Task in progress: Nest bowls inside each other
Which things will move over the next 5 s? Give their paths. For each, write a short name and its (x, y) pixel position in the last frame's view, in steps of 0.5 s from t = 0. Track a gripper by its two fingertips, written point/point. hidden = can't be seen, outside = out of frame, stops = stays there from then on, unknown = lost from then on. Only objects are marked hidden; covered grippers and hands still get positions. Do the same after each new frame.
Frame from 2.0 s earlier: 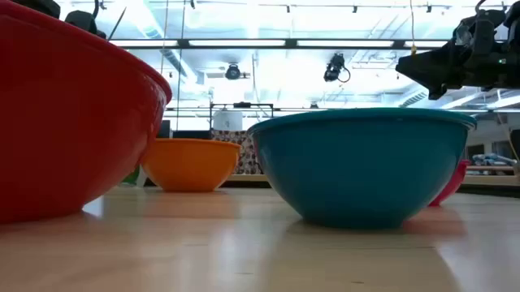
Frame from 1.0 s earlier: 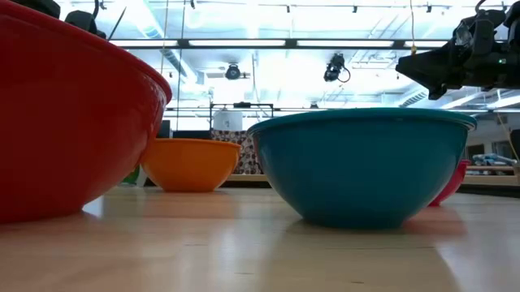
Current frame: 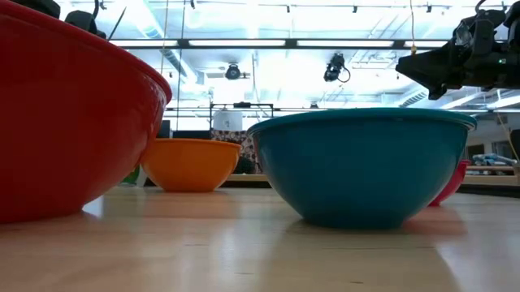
robot's left gripper: (152, 91)/(152, 90) (152, 52)/(152, 51) (150, 44)/(150, 43) (147, 34)/(147, 33) (155, 29)/(156, 22) (152, 35)/(155, 24) (151, 36)/(155, 24) (152, 37)/(155, 26) (151, 44)/(154, 32) (149, 50)/(153, 38) (156, 62)/(161, 51)
robot's right gripper: (396, 65)/(394, 71) (396, 65)/(394, 71) (402, 39)/(400, 47) (408, 28)/(404, 39) (381, 47)/(380, 57) (324, 53)/(326, 61) (278, 48)/(279, 56) (245, 63)/(249, 69) (224, 88)/(229, 97) (231, 109)/(243, 114) (229, 132)/(242, 136)

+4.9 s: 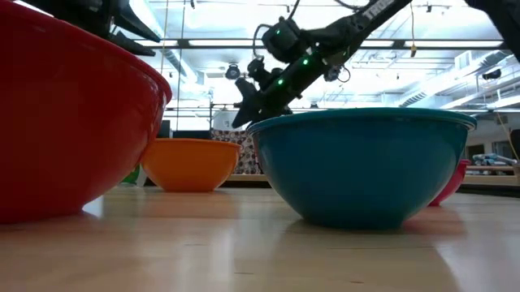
orange bowl: (190, 164) (190, 164) (192, 163) (195, 162) (195, 162) (194, 161) (194, 161) (197, 161) (198, 161) (199, 161) (204, 155)
robot's left gripper: (155, 59)/(159, 48) (158, 64)/(163, 52) (158, 63)/(163, 52) (158, 63)/(163, 52) (158, 63)/(163, 52) (158, 62)/(162, 51) (159, 49)/(161, 36) (159, 48)/(161, 37) (140, 118)/(148, 111) (119, 151)/(137, 146) (126, 163)/(146, 155)
robot's right gripper: (233, 128)/(245, 132) (222, 143)/(234, 145) (233, 142)/(245, 142) (233, 154)/(243, 155) (236, 155)/(237, 155) (233, 154)/(233, 155) (228, 126)/(228, 126) (231, 128)/(231, 128) (233, 133)/(234, 133) stops

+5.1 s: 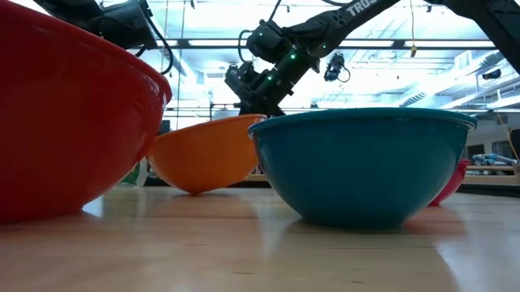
orange bowl: (205, 154) (201, 158) (198, 158) (194, 159) (187, 153) (178, 116) (138, 60) (89, 32) (81, 32) hidden hidden
robot's left gripper: (126, 162)/(146, 154) (129, 161)/(149, 151) (130, 175)/(149, 164) (138, 171)/(141, 169) (127, 154)/(130, 152) (128, 117)/(131, 115) (86, 72)/(89, 69) (41, 52)/(44, 48) outside outside outside
robot's right gripper: (235, 134)/(236, 135) (236, 134)/(236, 135) (233, 133)/(234, 133) (231, 131)/(232, 132) (225, 130)/(226, 131) (219, 90)/(220, 91) (201, 48)/(203, 50) (179, 13)/(187, 30) (176, 16)/(186, 42) (183, 24)/(190, 48) (184, 26)/(191, 49)

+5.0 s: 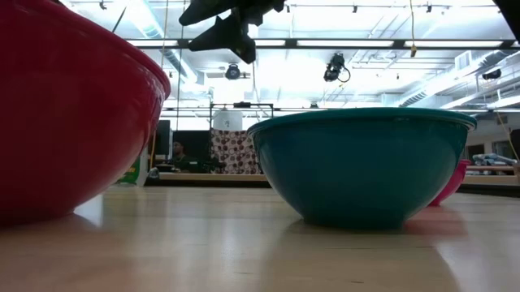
robot's left gripper: outside outside (62, 38)/(72, 22) (117, 48)/(123, 38) (150, 65)/(155, 57) (167, 96)/(176, 87) (162, 96)/(171, 84) (187, 104)/(198, 92) (231, 138)/(244, 120) (269, 161)/(283, 143) (278, 173)/(291, 161)
robot's right gripper: (184, 26)/(191, 49) (186, 32)/(193, 54) (201, 44)/(207, 62) (218, 40)/(224, 54) (241, 54)/(247, 65) (278, 92)/(285, 98) (334, 141)/(344, 142) (336, 156)/(349, 159) (340, 166)/(353, 169) (342, 171)/(351, 174) (340, 170)/(348, 173)

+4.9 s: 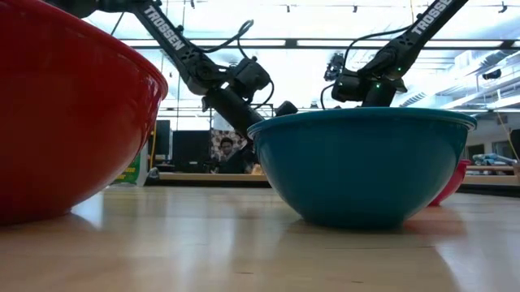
yellow-green bowl: hidden hidden hidden hidden (263, 111) (240, 86) (180, 62) (121, 36) (85, 26) (78, 40) hidden
robot's left gripper: (279, 171)/(294, 157) (280, 171)/(285, 168) (275, 166)/(279, 162) (263, 148)/(266, 146) (233, 123)/(236, 121) (199, 94)/(202, 92) (139, 75)/(143, 73) (44, 37)/(47, 34) outside outside outside
robot's right gripper: (341, 171)/(349, 173) (339, 169)/(346, 172) (332, 159)/(339, 164) (319, 142)/(327, 151) (293, 109)/(302, 122) (270, 72)/(279, 91) (224, 49)/(235, 76) (165, 12)/(177, 50) (124, 0)/(141, 47) (131, 27)/(148, 70) (117, 33)/(134, 76)

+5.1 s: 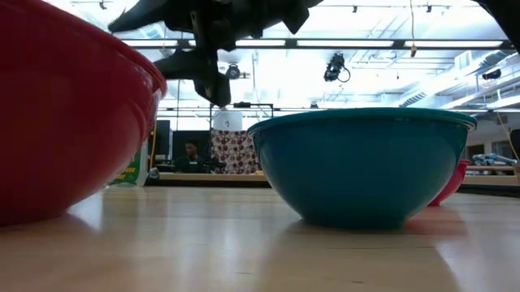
large red bowl: (29, 105) (17, 101) (16, 101) (16, 101) (16, 101) (6, 103) stops
robot's left gripper: outside outside outside outside outside outside outside (96, 58)/(97, 48) (194, 55)/(199, 37) (229, 120)/(242, 102) (271, 150)/(288, 137)
robot's right gripper: (119, 36)/(135, 78) (130, 49)/(145, 88) (141, 60)/(154, 95) (146, 61)/(158, 96) (151, 66)/(161, 98) (153, 67)/(163, 99) (154, 67)/(163, 98) (226, 82)/(232, 101) (306, 73)/(308, 90) (361, 84)/(364, 100) (383, 81)/(385, 97)

